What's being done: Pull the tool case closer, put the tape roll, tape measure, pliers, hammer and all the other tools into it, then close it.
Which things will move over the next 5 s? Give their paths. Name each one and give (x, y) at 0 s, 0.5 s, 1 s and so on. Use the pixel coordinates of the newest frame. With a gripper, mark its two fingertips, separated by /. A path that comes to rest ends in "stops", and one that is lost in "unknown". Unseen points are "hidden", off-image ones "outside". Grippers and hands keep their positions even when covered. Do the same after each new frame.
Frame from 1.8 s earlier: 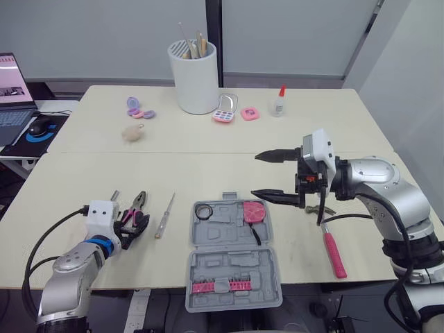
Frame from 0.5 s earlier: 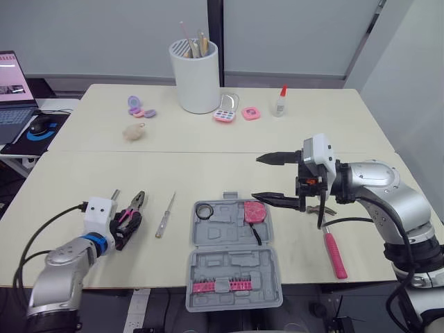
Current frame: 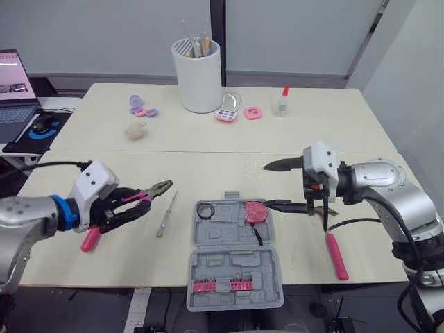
pink and black pliers: (137, 198) (196, 203) (208, 202) (212, 203) (216, 212) (220, 220) (222, 227) (221, 231) stops
left gripper: (142, 191)/(151, 204) (205, 194)/(210, 214) (215, 192)/(216, 213) (218, 194)/(219, 213) (194, 201)/(195, 229) (170, 208)/(171, 246) (156, 213)/(156, 256) (157, 213)/(157, 256) (161, 215)/(160, 258) (165, 213)/(164, 256) (166, 211)/(165, 253)
right gripper: (263, 168)/(258, 203) (245, 176)/(244, 210) (229, 184)/(230, 218) (222, 194)/(223, 208) (227, 202)/(227, 215) (232, 210)/(231, 223) (235, 218)/(234, 229) (234, 223)/(234, 233) (233, 223)/(233, 236) (224, 214)/(223, 234) (223, 226)/(224, 230)

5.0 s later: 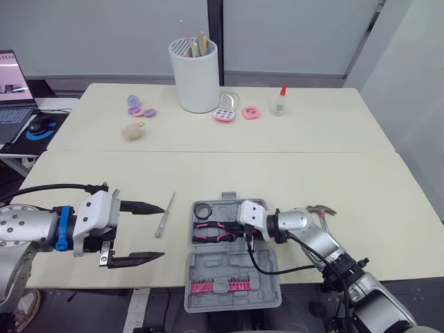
left gripper: (166, 211)/(165, 253) (166, 213)/(168, 255) (102, 194)/(115, 223) (38, 189)/(64, 208) (0, 199)/(36, 215) (35, 210)/(59, 223) (124, 238)/(130, 244) (171, 250)/(173, 253) (186, 249)/(187, 251) (193, 246)/(195, 249) (196, 242)/(198, 244)
right gripper: (223, 226)/(224, 230) (223, 225)/(224, 230) (288, 191)/(284, 208) (352, 175)/(342, 198) (388, 184)/(374, 205) (370, 189)/(361, 209) (317, 214)/(315, 222) (287, 236)/(287, 238) (276, 242)/(276, 244) (270, 242)/(270, 244) (266, 240)/(266, 242)

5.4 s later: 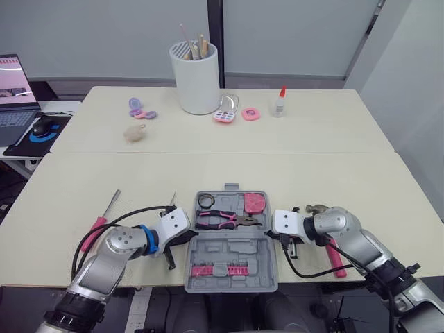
pink and black pliers: (224, 221) (225, 209) (225, 204) stops
grey tool case: (231, 240) (232, 227) (231, 221) stops
black tape roll: (206, 200) (207, 190) (209, 185) stops
pink tape measure: (255, 203) (255, 194) (255, 189) (255, 188) (254, 187) stops
left gripper: (197, 232)/(199, 234) (198, 219)/(201, 221) (199, 214)/(201, 215) (200, 211)/(201, 213) (200, 211)/(201, 212) (199, 210)/(201, 212) (197, 211)/(199, 213) (172, 197)/(176, 205) (82, 199)/(84, 203) (40, 203)/(42, 204) (42, 205)/(43, 206)
right gripper: (265, 232)/(265, 234) (263, 221)/(263, 223) (263, 216)/(263, 218) (262, 215)/(262, 216) (262, 213)/(262, 215) (261, 213)/(261, 214) (261, 212)/(261, 214) (286, 197)/(285, 204) (350, 180)/(340, 196) (379, 175)/(365, 194) (379, 174)/(365, 194)

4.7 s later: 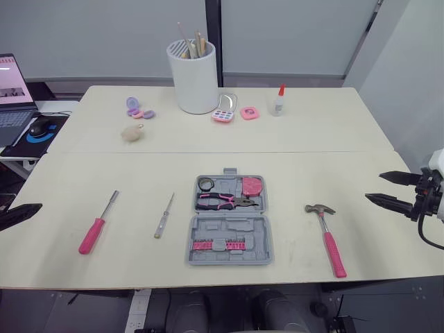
clear tester screwdriver: (164, 218) (163, 219) (159, 221) (164, 218) (164, 218) (164, 218) (164, 218) (165, 218) (162, 215) (167, 213) (192, 217)
left gripper: (41, 204)/(42, 205) (46, 216)/(55, 221) (58, 245)/(85, 258) (90, 255)/(122, 267) (124, 229)/(156, 236) (140, 216)/(173, 220) (147, 215)/(180, 217) (156, 214)/(179, 215) (161, 210)/(168, 210) (167, 207)/(173, 209) (193, 212)/(197, 217)
right gripper: (379, 176)/(365, 195) (347, 166)/(337, 190) (268, 146)/(266, 180) (242, 161)/(245, 198) (242, 166)/(244, 202) (245, 167)/(245, 203) (247, 168)/(247, 204) (249, 168)/(248, 205) (249, 168)/(249, 205) (253, 171)/(252, 208) (259, 178)/(259, 215)

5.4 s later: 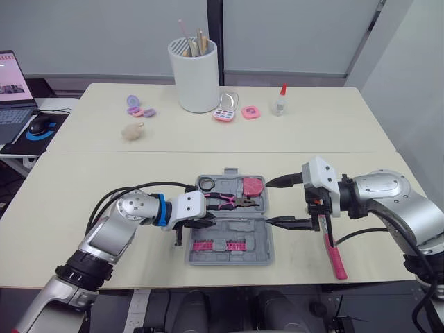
clear tester screwdriver: (212, 221) (217, 220) (222, 220) stops
left gripper: (214, 216)/(216, 223) (217, 216)/(219, 223) (221, 216)/(222, 222) (221, 211)/(221, 220) (221, 207)/(220, 219) (215, 203)/(216, 215) (215, 214)/(217, 217) (221, 216)/(222, 219) (220, 210)/(221, 218) (219, 210)/(219, 220) (218, 216)/(219, 222)

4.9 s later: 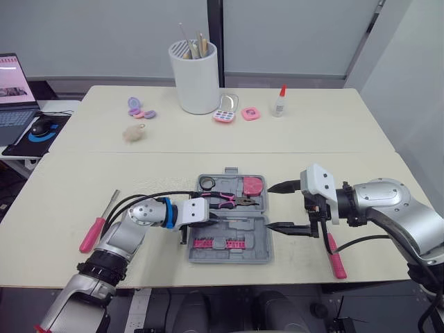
left gripper: (218, 216)/(219, 222) (219, 216)/(220, 223) (221, 217)/(222, 223) (221, 217)/(222, 223) (221, 216)/(222, 223) (225, 212)/(227, 225) (225, 214)/(227, 222) (225, 216)/(227, 219) (177, 193)/(183, 204) (46, 184)/(69, 201) (8, 193)/(37, 210)
right gripper: (266, 191)/(264, 225) (266, 191)/(264, 225) (266, 190)/(264, 225) (266, 190)/(264, 225) (266, 190)/(264, 225) (266, 190)/(265, 224) (267, 191)/(265, 225) (268, 191)/(266, 226) (302, 179)/(296, 210) (374, 167)/(362, 193) (394, 176)/(380, 199)

